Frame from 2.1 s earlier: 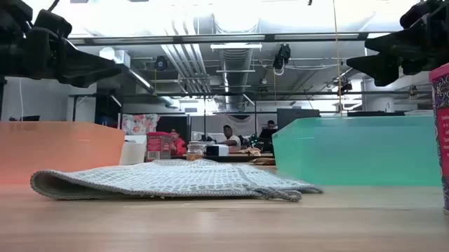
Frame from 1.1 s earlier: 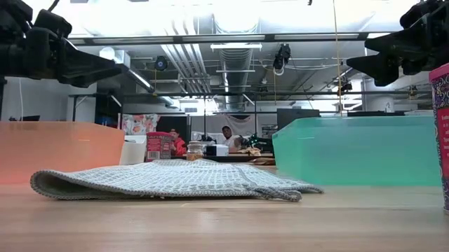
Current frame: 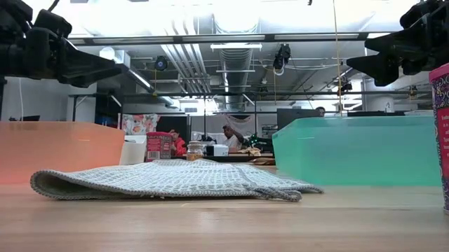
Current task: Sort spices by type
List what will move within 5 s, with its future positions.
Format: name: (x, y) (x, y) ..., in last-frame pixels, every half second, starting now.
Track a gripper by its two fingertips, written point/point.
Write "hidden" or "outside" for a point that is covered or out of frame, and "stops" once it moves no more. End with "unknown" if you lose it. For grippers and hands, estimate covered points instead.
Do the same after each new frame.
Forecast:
robot's left gripper: (121, 70)/(114, 65) (121, 70)/(114, 65) (118, 52)/(105, 26) (120, 36)/(111, 12) (125, 31)/(112, 4) (139, 29)/(131, 6) (150, 46)/(149, 31) (158, 53)/(164, 44) (165, 59)/(172, 50) (180, 38)/(186, 28) (179, 37)/(183, 24)
robot's right gripper: (365, 52)/(349, 67) (365, 52)/(349, 67) (365, 28)/(348, 50) (336, 20)/(332, 42) (293, 38)/(300, 55) (272, 48)/(284, 58) (276, 78)/(285, 79) (261, 125)/(260, 115) (261, 121)/(257, 109) (265, 99)/(259, 86) (265, 96)/(267, 85)

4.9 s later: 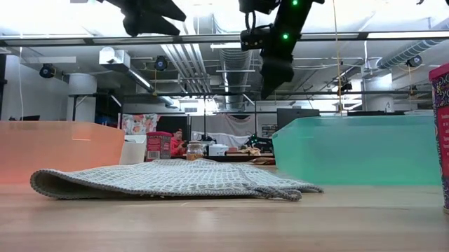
orange taco seasoning packet: (265, 162) (265, 162) (265, 162) (265, 162) (265, 149) (265, 117) (256, 68) (244, 43) (239, 41) stops
robot's left gripper: (180, 33)/(184, 20) (178, 38)/(184, 26) (178, 38)/(184, 28) (177, 38)/(184, 28) (177, 39)/(184, 29) (193, 49)/(201, 40) (203, 42)/(210, 29) (217, 40)/(222, 22) (228, 48)/(235, 32) (234, 52)/(240, 40) (236, 49)/(237, 45)
robot's right gripper: (263, 96)/(265, 84) (267, 111)/(277, 110) (262, 144)/(272, 139) (259, 161)/(269, 156) (263, 166)/(270, 165) (263, 138)/(264, 138) (251, 63)/(252, 63) (240, 49)/(240, 47) (235, 52)/(236, 51) (234, 55)/(235, 53) (234, 58)/(236, 54)

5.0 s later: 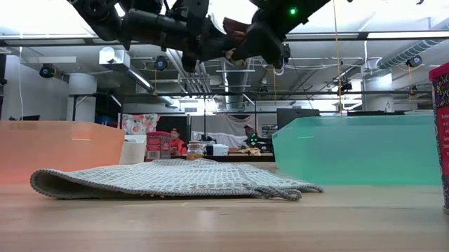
orange taco seasoning packet: (236, 41) (221, 38) (218, 53) (225, 34) (225, 32) (232, 25) (244, 14) (271, 25) (294, 55) (302, 70) (310, 75)
robot's left gripper: (236, 49)/(237, 45) (219, 43)/(220, 42) (215, 57)/(216, 56) (223, 41)/(224, 38) (224, 37)/(224, 35) (224, 39)/(224, 36) (219, 55)/(219, 53) (216, 50)/(216, 48) (213, 43)/(212, 40) (194, 18)/(193, 15) (162, 5)/(159, 1)
robot's right gripper: (234, 58)/(236, 54) (249, 66)/(253, 59) outside/(246, 2) (231, 19)/(235, 22) (228, 24)/(228, 24) (235, 9)/(235, 9) outside (279, 11)/(279, 11) (296, 40)/(296, 40) (303, 57)/(303, 57) (310, 47)/(310, 47)

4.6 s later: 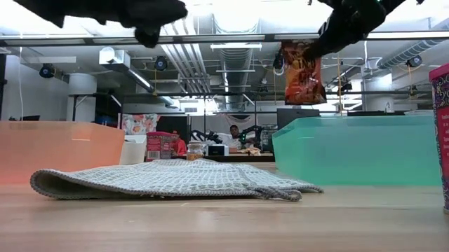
orange taco seasoning packet: (303, 73) (311, 76) (320, 78) (324, 84) (311, 102) (303, 120) (300, 130) (302, 136) stops
robot's left gripper: (185, 10)/(183, 6) (162, 4)/(159, 1) (165, 10)/(163, 7) stops
robot's right gripper: (304, 55)/(304, 55) (313, 47)/(313, 48) (317, 53)/(316, 53) (320, 65)/(320, 65) (313, 86)/(312, 86) (305, 102)/(305, 102) (301, 112)/(301, 112) (304, 117)/(304, 117) (304, 119)/(304, 118) (305, 120)/(305, 119) (302, 115)/(302, 112)

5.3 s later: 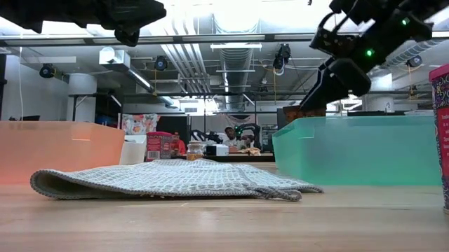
red smoked paprika tin: (445, 138) (445, 138) (445, 138) (445, 138) (445, 138) (445, 138) (445, 138) (445, 138) (445, 138) (438, 130) (322, 33)
robot's left gripper: (165, 11)/(163, 8) (165, 12)/(164, 8) (146, 31)/(145, 27) outside outside outside outside outside outside outside outside
robot's right gripper: (301, 105)/(300, 102) (295, 68)/(296, 69) (291, 55)/(293, 57) (294, 53)/(295, 57) (309, 16)/(305, 27) outside outside outside outside outside outside

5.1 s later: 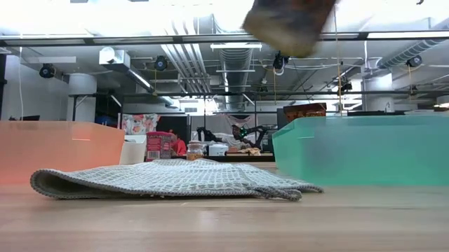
red smoked paprika tin: (293, 10) (222, 35) (189, 39) (182, 36) (179, 32) (180, 20) hidden hidden hidden hidden (186, 4)
robot's left gripper: outside outside (143, 15)/outside (161, 38)/(153, 25) (171, 52)/(169, 44) (174, 39)/(172, 32) outside outside outside outside outside
robot's right gripper: outside (225, 36)/(221, 40) (192, 30)/(194, 36) (192, 40)/(193, 43) (186, 30)/(188, 34) (193, 11)/(195, 19) outside outside outside outside outside

